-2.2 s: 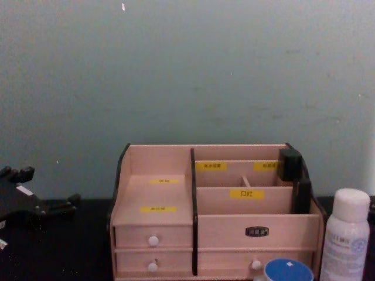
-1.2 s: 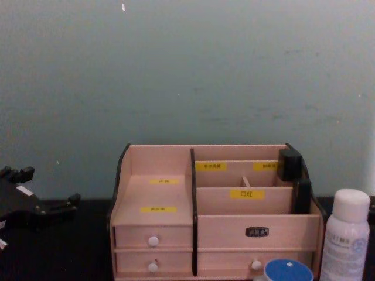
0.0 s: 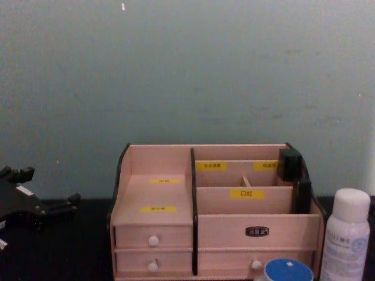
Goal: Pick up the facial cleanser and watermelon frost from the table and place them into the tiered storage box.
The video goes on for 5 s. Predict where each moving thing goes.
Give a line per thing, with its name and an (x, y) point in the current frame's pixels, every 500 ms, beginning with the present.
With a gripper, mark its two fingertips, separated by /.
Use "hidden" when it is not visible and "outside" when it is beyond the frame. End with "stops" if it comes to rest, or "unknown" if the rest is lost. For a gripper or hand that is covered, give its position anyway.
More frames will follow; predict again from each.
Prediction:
white spray bottle: (345, 248) (345, 248) (345, 248) (345, 248) (345, 248) (345, 248) (345, 248) (345, 249) (344, 249) (351, 242) (342, 204)
robot's right gripper: (372, 204)/outside outside outside outside (348, 267)/outside (334, 262)/(365, 235) (326, 257)/(357, 232) (328, 255)/(356, 232) (332, 251)/(351, 236) (337, 247)/(355, 232) (349, 209)/(366, 194)

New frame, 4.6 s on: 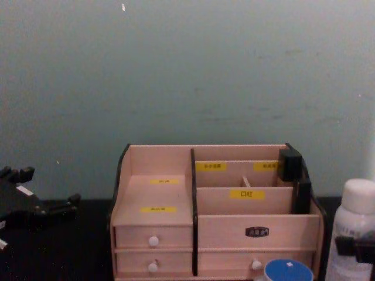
white spray bottle: (353, 241) (339, 195) (312, 153) (270, 130) (244, 129) (232, 130) (229, 132) (226, 141) (231, 157) (231, 161) (232, 165)
robot's right gripper: (342, 243)/(360, 228) (345, 195)/(362, 182) (298, 145)/(317, 135) (256, 124)/(275, 118) (233, 125)/(253, 120) (221, 126)/(241, 121) (217, 128)/(237, 122) (214, 139)/(234, 132) (219, 156)/(238, 149) (222, 168)/(242, 161) (223, 169)/(242, 162)

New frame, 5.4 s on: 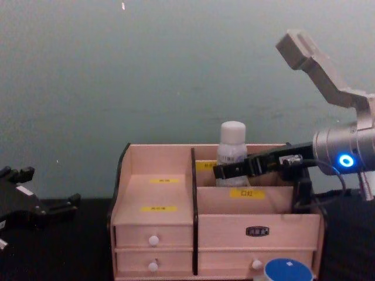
robot's right gripper: (218, 172)/(248, 160) (218, 169)/(249, 156) (233, 155)/(266, 142) (282, 209)/(309, 185) (296, 273)/(318, 237) outside/(312, 253) outside/(303, 255) outside/(293, 257) outside/(293, 260) outside/(290, 262) outside/(289, 263)

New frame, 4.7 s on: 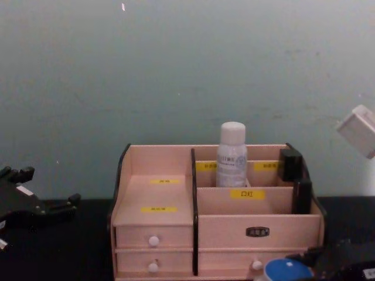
frosted jar with blue lid: (285, 280) (287, 277) (263, 237) (239, 197) (203, 179) (176, 168) (168, 173) (167, 180) (165, 184) stops
robot's right gripper: outside/(289, 263) outside/(292, 257) (265, 238)/(281, 216) (227, 187)/(246, 172) (185, 165)/(207, 153) (158, 154)/(182, 144) (153, 162)/(177, 153) (152, 171)/(175, 162) (150, 172)/(176, 161) (147, 173)/(180, 160) (149, 166)/(182, 153)

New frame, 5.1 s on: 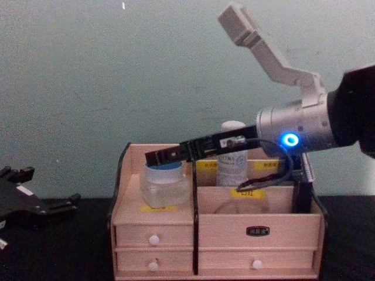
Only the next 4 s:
robot's right gripper: (150, 160)/(183, 148) (177, 153)/(207, 138) (236, 146)/(266, 131) (307, 129)/(347, 119) (332, 146)/outside (324, 176)/(369, 167) (323, 179)/(368, 170) stops

